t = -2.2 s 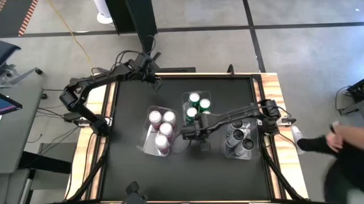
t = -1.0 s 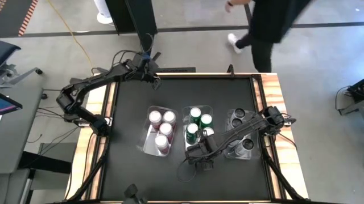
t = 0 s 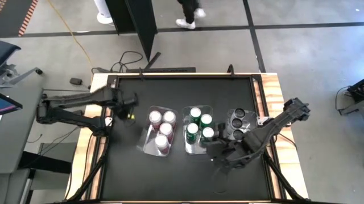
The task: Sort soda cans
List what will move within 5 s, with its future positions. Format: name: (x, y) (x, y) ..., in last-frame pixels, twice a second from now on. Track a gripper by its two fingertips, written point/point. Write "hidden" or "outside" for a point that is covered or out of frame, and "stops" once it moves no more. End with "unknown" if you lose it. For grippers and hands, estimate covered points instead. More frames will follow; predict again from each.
clear bin of red cans: (159, 131) (159, 131) (166, 130) (171, 130) (174, 129) (177, 127) (180, 126) (183, 128) (185, 131) stops
clear bin of green cans: (198, 130) (198, 130) (198, 130) (202, 129) (204, 129) (207, 129) (211, 130) (214, 131) stops
left gripper: (131, 117)/(133, 116) (143, 128)/(144, 126) (152, 130)/(154, 128) (157, 130)/(157, 128) (160, 128)/(160, 126) (162, 124)/(162, 123) (165, 123)/(166, 121) (168, 125)/(169, 124) (170, 128)/(170, 126) stops
right gripper: (205, 146)/(208, 143) (218, 143)/(220, 141) (219, 143)/(221, 141) (221, 142)/(222, 141) stops

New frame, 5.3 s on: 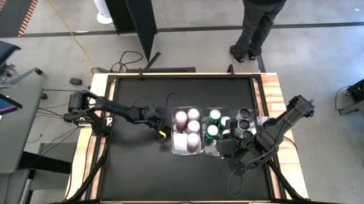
left gripper: (172, 129)/(172, 127) (172, 131)/(172, 129) (170, 129)/(170, 128) (161, 122)/(161, 120) (147, 112)/(147, 111) (144, 113)/(144, 112) (142, 114)/(142, 112) (140, 114)/(140, 112) (139, 113)/(139, 112) (138, 112)/(138, 111) (136, 112)/(136, 111)
right gripper: (222, 142)/(224, 141) (222, 142)/(224, 140) (221, 139)/(223, 138) (222, 132)/(224, 131) (225, 124)/(227, 123) (230, 122)/(231, 120) (235, 119)/(235, 118) stops

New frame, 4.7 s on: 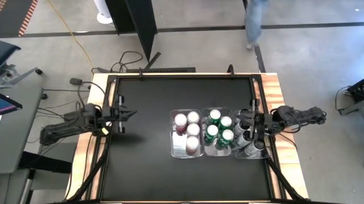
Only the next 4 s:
left gripper: (137, 112)/(137, 111) (135, 113)/(135, 111) (136, 113)/(136, 112) (140, 114)/(140, 113) (142, 116)/(142, 115) stops

